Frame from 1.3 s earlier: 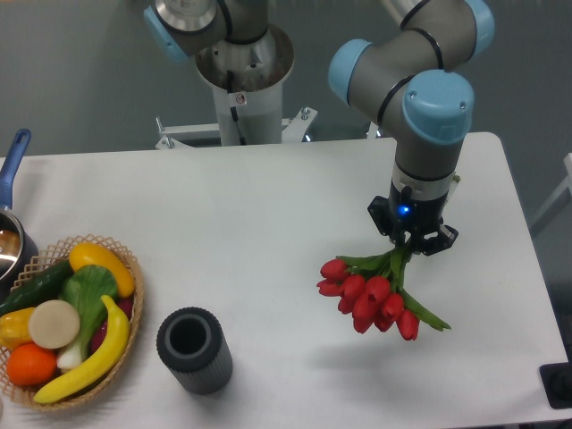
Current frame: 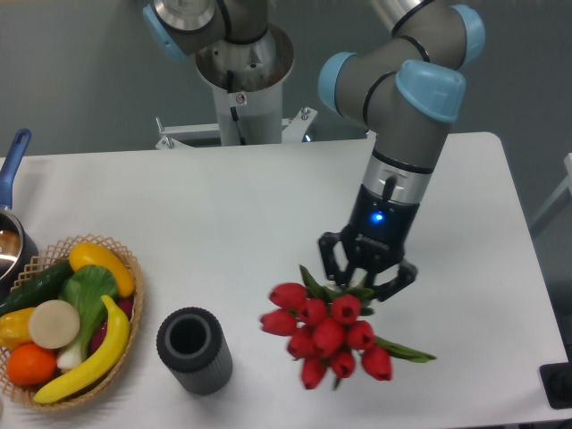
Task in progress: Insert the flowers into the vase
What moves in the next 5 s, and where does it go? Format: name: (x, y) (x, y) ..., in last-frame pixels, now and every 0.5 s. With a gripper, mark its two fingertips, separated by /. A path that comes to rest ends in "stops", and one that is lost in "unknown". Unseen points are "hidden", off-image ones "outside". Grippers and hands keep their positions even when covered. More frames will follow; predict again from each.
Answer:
red tulip bouquet: (334, 327) (259, 294) (200, 271) (165, 289) (147, 314) (151, 327) (155, 322) (165, 330) (175, 340) stops
gripper: (348, 314)/(348, 314) (267, 307)/(267, 307) (198, 299)/(198, 299) (169, 324)/(169, 324) (147, 334)/(147, 334) (154, 346)/(152, 343) (160, 340)/(156, 334) (174, 343)/(164, 325) (211, 351)/(179, 300) (236, 343)/(201, 294) (334, 322)/(288, 281)

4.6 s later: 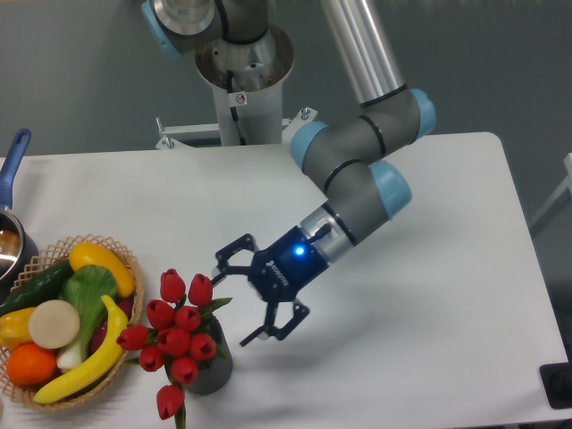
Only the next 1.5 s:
red tulip bouquet: (176, 343) (176, 343) (176, 318) (175, 304)
dark gray ribbed vase: (195, 350) (195, 350) (193, 330) (192, 318)
gripper: (240, 341)/(205, 292) (345, 319)/(298, 280) (418, 300)/(365, 275) (441, 263)/(389, 247)

